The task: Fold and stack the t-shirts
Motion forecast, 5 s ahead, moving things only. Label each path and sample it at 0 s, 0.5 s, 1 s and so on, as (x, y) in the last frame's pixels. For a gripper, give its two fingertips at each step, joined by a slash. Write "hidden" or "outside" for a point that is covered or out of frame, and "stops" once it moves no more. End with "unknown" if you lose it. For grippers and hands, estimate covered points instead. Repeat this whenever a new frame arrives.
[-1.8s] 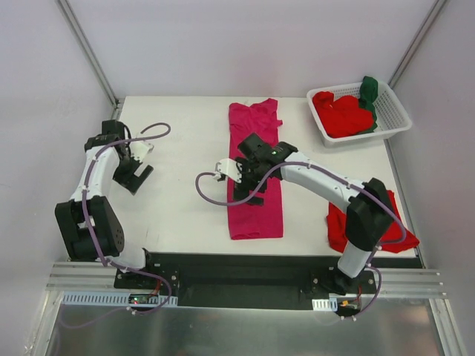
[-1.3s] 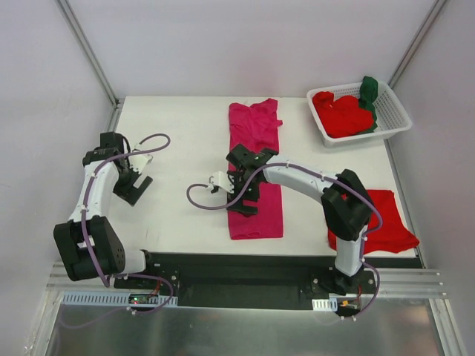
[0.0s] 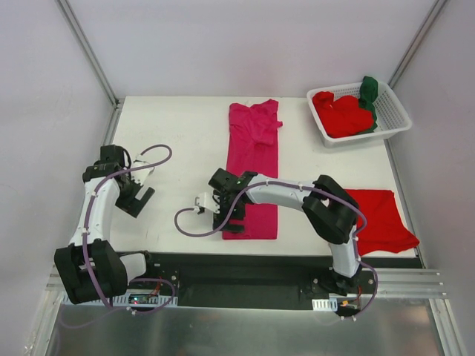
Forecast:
robot's left gripper: (112, 200)/(135, 215) (112, 201)/(135, 215) (111, 200)/(135, 214) (122, 183)/(144, 201) (128, 183)/(146, 204) (125, 190)/(141, 212) (122, 184)/(139, 207) stops
robot's right gripper: (234, 233)/(233, 210) (242, 229)/(243, 205) (250, 238)/(253, 215) (255, 226)/(259, 201) (266, 232)/(265, 206) (256, 249)/(253, 221) (253, 255)/(250, 229) (252, 253)/(250, 228) (246, 235)/(245, 209) (250, 240)/(248, 214) (253, 248)/(250, 222)

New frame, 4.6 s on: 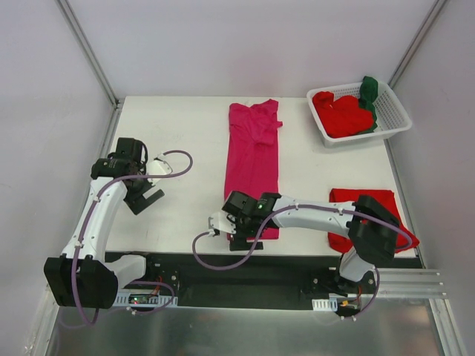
robot's right gripper: (251, 246)/(249, 220) (253, 248)/(250, 223) (253, 242)/(251, 218) (250, 242)/(248, 218) (249, 240)/(247, 217) (254, 236)/(252, 213) (250, 241)/(248, 216) (246, 248)/(242, 223) (244, 237)/(242, 214) (252, 242)/(250, 220) (253, 242)/(251, 218)

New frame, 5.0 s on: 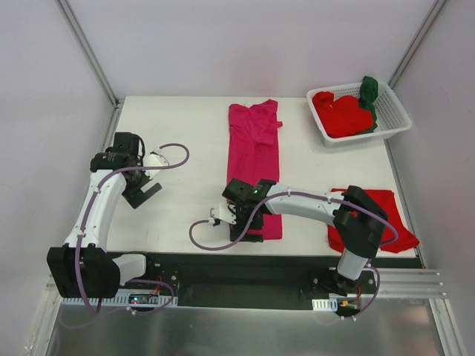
pink t-shirt: (254, 171) (254, 171) (254, 171) (254, 171) (254, 172) (255, 173) (255, 180) (256, 192) (256, 190) (255, 185) (255, 181)
robot's left gripper: (118, 181)/(135, 203) (118, 181)/(135, 203) (118, 181)/(135, 203) (118, 181)/(135, 203) (117, 181)/(135, 203) (117, 178)/(135, 200) (117, 172)/(135, 194) (120, 169)/(137, 192) (120, 165)/(136, 188) stops
robot's right gripper: (253, 242)/(251, 218) (258, 248)/(255, 224) (255, 243)/(253, 220) (254, 242)/(253, 219) (253, 232)/(253, 226) (256, 228)/(256, 228) (258, 228)/(258, 228) (261, 249)/(261, 248) (262, 233)/(262, 232) (261, 216)/(261, 216) (260, 206)/(260, 205)

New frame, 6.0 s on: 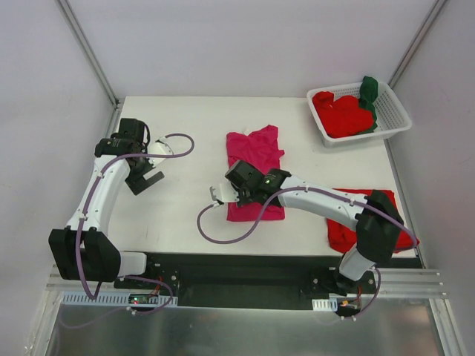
pink t-shirt: (255, 176) (255, 176) (255, 175) (255, 174) (255, 174) (255, 174) (255, 174) (255, 174) (255, 174) (254, 167) (252, 162)
robot's left gripper: (120, 166)/(136, 189) (121, 166)/(136, 190) (121, 166)/(136, 190) (121, 167)/(137, 191) (121, 168)/(137, 191) (122, 168)/(137, 191) (130, 166)/(144, 190) (141, 160)/(153, 184) (140, 169)/(151, 192) (118, 176)/(135, 198) (119, 177)/(136, 199)
robot's right gripper: (255, 187)/(255, 187) (255, 186)/(255, 185) (257, 179)/(257, 178) (257, 177)/(257, 176) (258, 179)/(258, 178) (257, 183)/(256, 163) (270, 178)/(279, 156) (268, 206)/(275, 188) (260, 189)/(267, 168) (255, 179)/(261, 158) (248, 150)/(256, 128)

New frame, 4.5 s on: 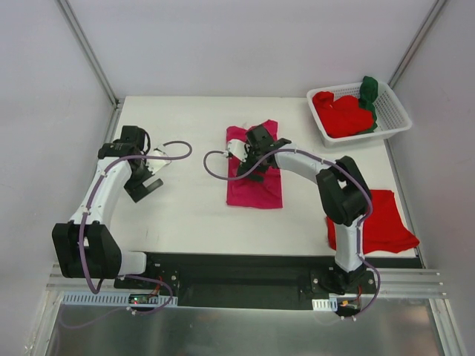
robot's right gripper: (254, 177)/(260, 155) (249, 150)/(257, 127) (250, 158)/(258, 136) (250, 194)/(255, 174) (244, 198)/(249, 179) (248, 208)/(252, 189) (247, 207)/(251, 188) (246, 215)/(249, 196) (246, 226)/(247, 209) (249, 209)/(253, 187) (246, 211)/(250, 187)

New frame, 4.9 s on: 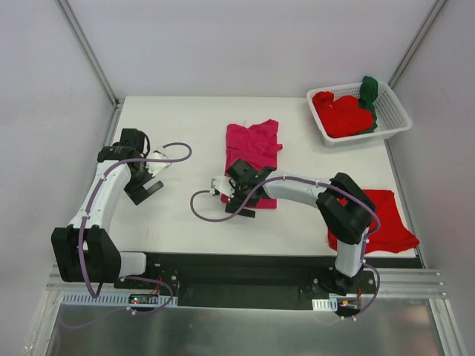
pink t-shirt: (251, 165) (251, 165) (251, 165) (251, 165) (251, 165) (251, 167) (252, 169) (252, 191) (252, 221) (252, 227) (252, 217)
robot's left gripper: (119, 179)/(136, 201) (119, 179)/(136, 201) (119, 181)/(136, 202) (119, 181)/(136, 202) (119, 180)/(136, 202) (119, 180)/(136, 202) (120, 179)/(136, 201) (124, 170)/(140, 193) (127, 154)/(142, 177) stops
robot's right gripper: (246, 212)/(250, 189) (242, 214)/(246, 191) (247, 224)/(249, 201) (246, 219)/(248, 198) (247, 215)/(249, 195) (248, 206)/(249, 198) (249, 203)/(249, 202) (251, 227)/(251, 226) (257, 262)/(257, 262) (253, 258)/(253, 258) (254, 225)/(254, 225)

